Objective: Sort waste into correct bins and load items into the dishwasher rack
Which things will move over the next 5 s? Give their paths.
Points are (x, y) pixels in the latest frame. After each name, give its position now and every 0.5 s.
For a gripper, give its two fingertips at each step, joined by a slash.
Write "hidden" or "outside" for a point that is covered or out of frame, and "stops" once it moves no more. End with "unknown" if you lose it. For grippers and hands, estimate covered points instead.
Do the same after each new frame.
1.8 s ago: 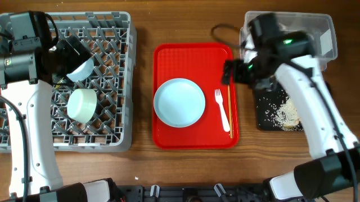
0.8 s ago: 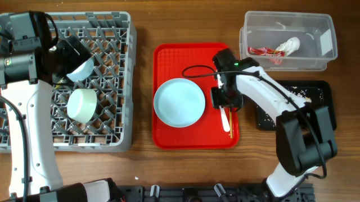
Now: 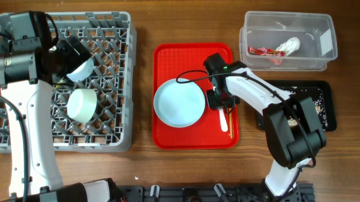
white plastic fork: (222, 110) (217, 101) (162, 77) (123, 82) (116, 104) stops
wooden chopstick: (229, 107) (229, 107) (229, 107) (229, 107) (229, 107) (229, 107) (229, 107) (230, 107) (230, 107) (229, 106) (223, 103)
robot's right gripper: (219, 107)/(221, 106) (217, 103)/(219, 102) (166, 49)/(168, 50) (111, 84)/(114, 84) (114, 85)/(127, 86) (200, 69)/(221, 70) (221, 103)/(233, 103) (222, 110)/(230, 110) (222, 112)/(234, 112) (220, 108)/(232, 108) (223, 110)/(230, 110)

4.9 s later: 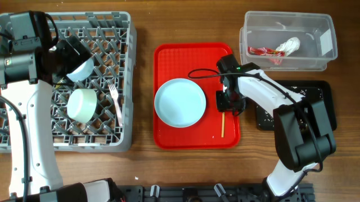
wooden chopstick: (224, 106) (219, 93) (140, 57) hidden hidden hidden hidden hidden hidden hidden hidden
robot's left gripper: (57, 74)/(83, 53) (57, 74)/(83, 53) (57, 74)/(83, 53) (57, 74)/(83, 53) (57, 74)/(83, 53) (57, 74)/(83, 53) (74, 69)/(97, 47) (181, 83)/(210, 83) (198, 102)/(217, 102) (201, 108)/(215, 109) (204, 113)/(210, 114)
robot's right gripper: (222, 110)/(231, 110) (218, 97)/(218, 97) (137, 67)/(137, 67) (110, 89)/(121, 91) (166, 47)/(186, 55) (256, 38)/(277, 57) (263, 37)/(285, 57) stops

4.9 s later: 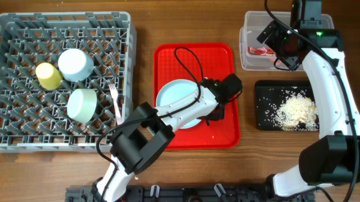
light blue plate: (182, 104) (181, 109) (181, 107) (181, 107) (181, 107) (181, 107) (181, 107) (180, 108) (174, 99) (148, 46) (130, 34)
robot's left gripper: (203, 114)/(210, 115) (207, 113)/(207, 113) (200, 89)/(200, 89) (170, 76)/(193, 74) (52, 85)/(77, 60) (34, 95)/(56, 66) stops
robot's right gripper: (263, 37)/(285, 56) (263, 37)/(285, 56) (263, 37)/(285, 56) (263, 37)/(285, 56) (263, 36)/(285, 56) (203, 76)/(229, 83) (203, 108)/(216, 109) (201, 114)/(209, 114) (199, 101)/(199, 101) (174, 42)/(175, 42) (161, 47)/(161, 47)

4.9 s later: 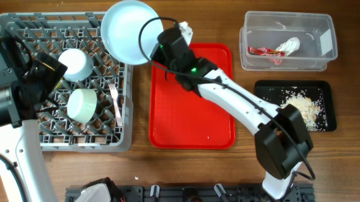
light blue plate: (132, 33) (123, 42) (109, 60) (96, 81) (95, 84) (94, 86) (94, 86) (94, 86) (92, 79) (87, 62) (85, 49)
robot's left gripper: (34, 95)/(56, 66) (34, 95)/(56, 66) (34, 95)/(56, 66) (34, 95)/(56, 66) (34, 95)/(56, 66) (54, 87)/(73, 59) (51, 98)/(65, 71) (71, 103)/(80, 85) (76, 87)/(78, 84) (74, 74)/(74, 74) (70, 56)/(70, 56)
robot's right gripper: (159, 47)/(159, 47) (160, 43)/(160, 43) (133, 63)/(133, 63) (117, 79)/(127, 80) (141, 48)/(162, 55) (223, 17)/(241, 37) (240, 19)/(259, 40) stops

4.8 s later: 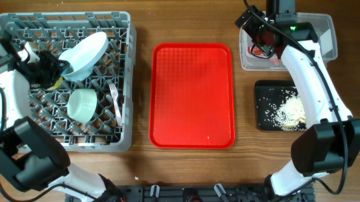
light blue plate: (83, 54) (87, 40) (93, 29) (109, 35) (114, 40) (113, 35) (112, 33) stops
robot's left gripper: (69, 64)/(69, 64) (65, 30)/(65, 30) (58, 12)/(58, 12) (77, 12)/(77, 12) (85, 10)/(98, 16) (76, 2)/(103, 8) (84, 67)/(119, 59) (121, 111)/(153, 113) (118, 131)/(150, 133) (121, 118)/(152, 120) (109, 111)/(140, 112)

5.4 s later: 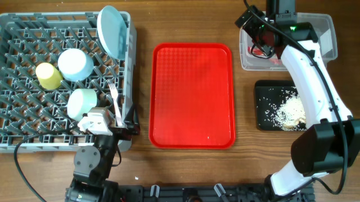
robot's left gripper: (104, 100)/(134, 102) (87, 101)/(117, 99) (82, 109)/(111, 103) (86, 109)/(114, 105) stops
robot's right gripper: (241, 20)/(260, 40) (241, 20)/(260, 40) (241, 20)/(260, 40) (241, 20)/(260, 40) (241, 20)/(260, 40) (241, 20)/(260, 40) (248, 23)/(271, 41) (259, 44)/(288, 53) (260, 87)/(287, 93) (261, 101)/(288, 105) (261, 102)/(293, 102)

